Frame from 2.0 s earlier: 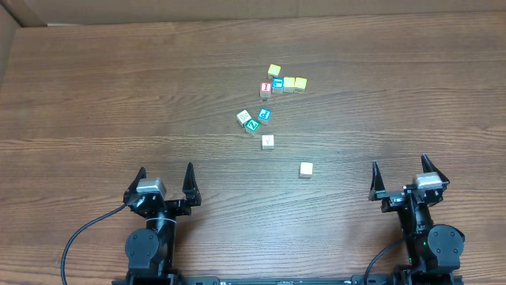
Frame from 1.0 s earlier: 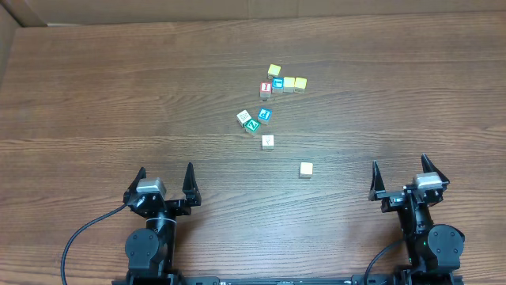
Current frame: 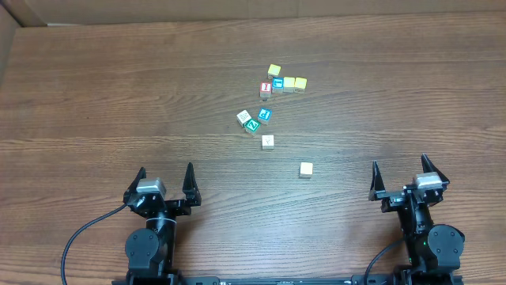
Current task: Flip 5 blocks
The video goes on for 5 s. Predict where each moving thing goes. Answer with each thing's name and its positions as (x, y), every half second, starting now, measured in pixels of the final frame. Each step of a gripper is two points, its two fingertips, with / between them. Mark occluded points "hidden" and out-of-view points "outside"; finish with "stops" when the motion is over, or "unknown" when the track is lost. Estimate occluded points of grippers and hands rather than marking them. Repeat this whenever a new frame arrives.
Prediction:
robot's left gripper: (147, 170)/(187, 166) (147, 169)/(187, 166) (151, 170)/(191, 168) (129, 155)/(178, 154) (155, 117)/(199, 115) (199, 133)/(199, 133) (182, 139)/(191, 136) (158, 141)/(197, 130) stops
robot's right gripper: (376, 162)/(421, 156) (379, 161)/(424, 156) (379, 161)/(422, 159) (401, 140)/(451, 137) (372, 110)/(414, 112) (330, 121)/(351, 126) (288, 128)/(322, 131) (282, 142)/(304, 144) (283, 153)/(305, 154) (283, 156)/(306, 159) (284, 161)/(307, 164)

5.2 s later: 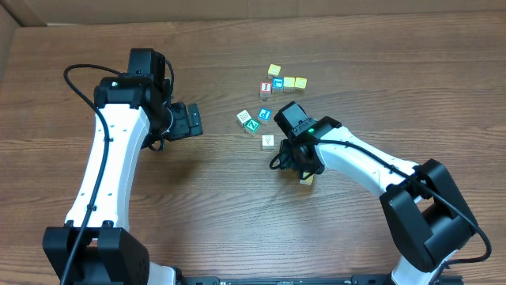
pale yellow block: (307, 177) (306, 177) (306, 177) (306, 177) (307, 178) (306, 178) (311, 174) (318, 169) stops
robot's right gripper: (286, 163)/(307, 166) (295, 157)/(320, 161) (291, 165)/(319, 171) (296, 166)/(314, 170) (300, 170)/(317, 174) (304, 171)/(313, 173) (312, 163)/(321, 166) (317, 162)/(325, 165) stops

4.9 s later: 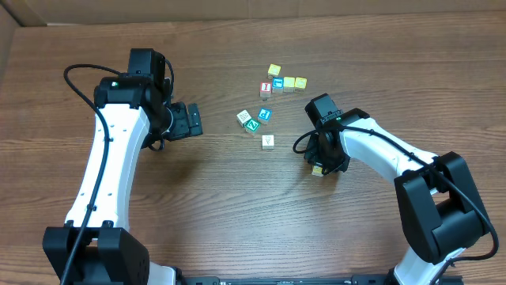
pale yellow block: (318, 169) (319, 170) (316, 170) (307, 169) (306, 170) stops
robot's right gripper: (317, 162)/(325, 165) (317, 163)/(326, 166) (316, 162)/(324, 164) (302, 162)/(312, 164) (298, 162)/(319, 164) (295, 167)/(312, 167) (298, 168)/(311, 168) (293, 168)/(314, 168) (266, 130)/(290, 130) (256, 142)/(278, 141) (259, 141)/(277, 141)

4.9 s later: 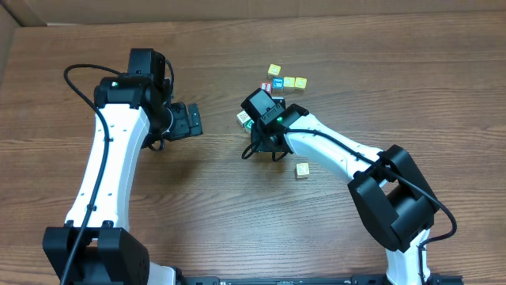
robot's right gripper: (259, 142)/(277, 141) (261, 140)/(276, 140) (261, 139)/(276, 139) (262, 140)/(275, 139) (263, 141)/(276, 141) (266, 143)/(277, 142) (273, 153)/(284, 153) (281, 167)/(292, 167) (276, 167)/(295, 165) (266, 154)/(285, 154) (273, 152)/(275, 152)

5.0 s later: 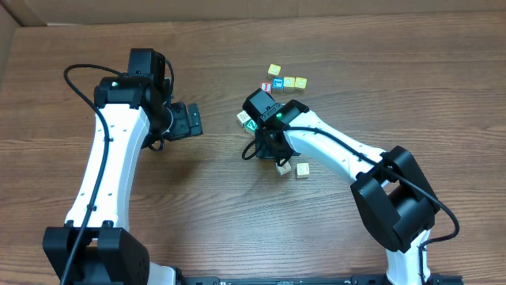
robot's right gripper: (273, 152)/(275, 152) (280, 158)/(280, 158) (282, 161)/(283, 161) (282, 162)/(285, 162) (308, 141)/(308, 141) (326, 154)/(326, 154) (318, 167)/(318, 167) (311, 173)/(311, 173) (308, 172)/(308, 172) (312, 166)/(312, 166) (304, 155)/(304, 155)

